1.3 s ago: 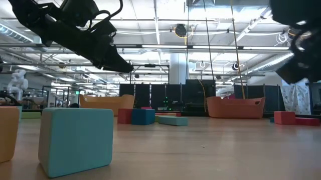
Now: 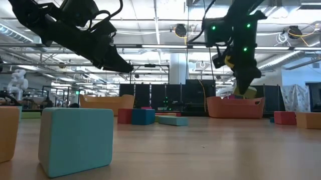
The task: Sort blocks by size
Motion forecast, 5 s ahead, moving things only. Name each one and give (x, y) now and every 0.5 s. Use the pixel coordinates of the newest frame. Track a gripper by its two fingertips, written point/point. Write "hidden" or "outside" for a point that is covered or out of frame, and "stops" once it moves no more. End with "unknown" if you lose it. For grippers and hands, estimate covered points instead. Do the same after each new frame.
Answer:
robot's right gripper: (242, 93)/(241, 89) (235, 95)/(235, 92) (224, 98)/(224, 96) (224, 106)/(224, 104) (225, 108)/(225, 105) (224, 107)/(224, 104) (230, 96)/(232, 93) (246, 80)/(250, 81) (262, 73)/(265, 75) (298, 63)/(294, 67) outside

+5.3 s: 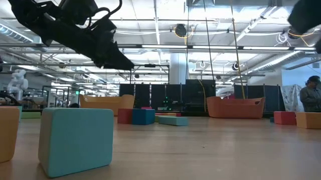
robot's left gripper: (131, 68)/(134, 66) (133, 63)/(136, 61) (135, 58)/(138, 57) (136, 57)/(138, 56) (135, 60)/(137, 59) (135, 60)/(137, 59) (135, 60)/(137, 59) (135, 61)/(137, 60) (134, 63)/(136, 62) (132, 67)/(134, 66) (132, 68)/(134, 66)
robot's right gripper: outside outside outside outside outside outside outside outside outside outside (271, 96)/(267, 95)

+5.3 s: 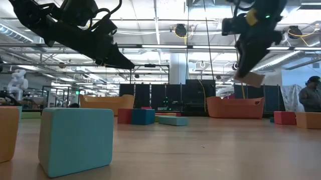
flat orange block: (249, 78) (234, 81) (234, 90) hidden hidden hidden hidden hidden hidden hidden hidden
robot's left gripper: (132, 68)/(134, 66) (132, 68)/(134, 66) (132, 68)/(134, 67) (130, 70)/(133, 70) (130, 70)/(133, 70) (130, 70)/(132, 70) (128, 76)/(132, 77) (132, 78)/(137, 79) (135, 76)/(139, 76) (140, 71)/(143, 70) (146, 63)/(146, 60)
robot's right gripper: (240, 77)/(239, 76) (228, 81)/(228, 79) (228, 91)/(228, 89) (226, 107)/(225, 105) (226, 111)/(225, 108) (224, 107)/(224, 104) (217, 80)/(221, 78) (208, 64)/(212, 64) (196, 58)/(198, 59) (187, 58)/(188, 58) (184, 69)/(183, 70)

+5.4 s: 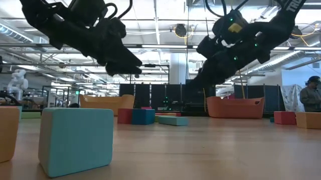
dark blue block: (143, 116) (143, 116) (143, 116) (140, 116) (141, 114) (159, 103) (178, 96) (190, 108) (197, 115) stops
red cube block: (125, 116) (125, 116) (125, 116) (122, 116) (113, 116) stops
robot's left gripper: (141, 72)/(141, 64) (141, 91)/(148, 82) (139, 107)/(152, 102) (139, 118)/(153, 114) (138, 121)/(144, 120) (164, 110)/(167, 109) (184, 96)/(188, 96) (201, 114)/(204, 115) (198, 117)/(204, 119) (189, 96)/(194, 95) (163, 94)/(167, 94)
robot's right gripper: (184, 90)/(183, 91) (182, 89)/(183, 91) (188, 97)/(190, 98) (189, 98)/(191, 99) (192, 100)/(191, 100) (208, 111)/(202, 109) (228, 107)/(223, 105) (239, 101)/(234, 100) (227, 98)/(223, 97) (208, 97)/(205, 96) (198, 110)/(195, 109)

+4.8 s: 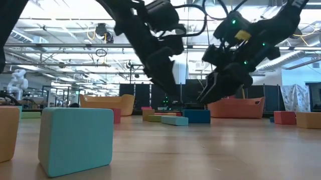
robot's left gripper: (172, 96)/(176, 95) (150, 89)/(154, 89) (130, 79)/(133, 78) (117, 81)/(119, 84) (116, 82)/(118, 84) (116, 82)/(118, 84) (116, 84)/(117, 85) (106, 89)/(108, 90) (74, 89)/(77, 92) (71, 92)/(68, 89) (33, 78)/(28, 56)
robot's right gripper: (201, 105)/(197, 104) (194, 120)/(191, 118) (195, 120)/(193, 120) (205, 92)/(206, 91) (225, 92)/(226, 91) (226, 110)/(227, 110) (227, 110)/(228, 110) (225, 102)/(228, 102) (220, 76)/(224, 78) (215, 73)/(217, 76) (207, 71)/(211, 75)

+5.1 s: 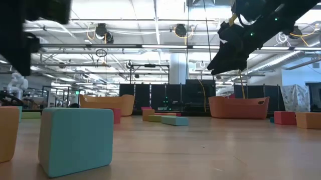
red rectangular block: (2, 121) (2, 119) (2, 117) (4, 121) (6, 122) (5, 122) (3, 122) (18, 121) (46, 119) (113, 110) (140, 89)
robot's left gripper: (25, 75)/(16, 47) outside outside outside (15, 117)/outside outside outside (11, 136)/outside (70, 128)/(60, 130) (119, 115)/(114, 117) (152, 90)/(148, 90)
robot's right gripper: (207, 69)/(211, 74) (208, 66)/(214, 71) (196, 67)/(203, 73) (194, 65)/(202, 72) (199, 58)/(206, 67) (199, 58)/(207, 68) (199, 64)/(207, 73) (200, 65)/(206, 72) (201, 66)/(205, 71) (199, 60)/(201, 63) (197, 55)/(197, 59)

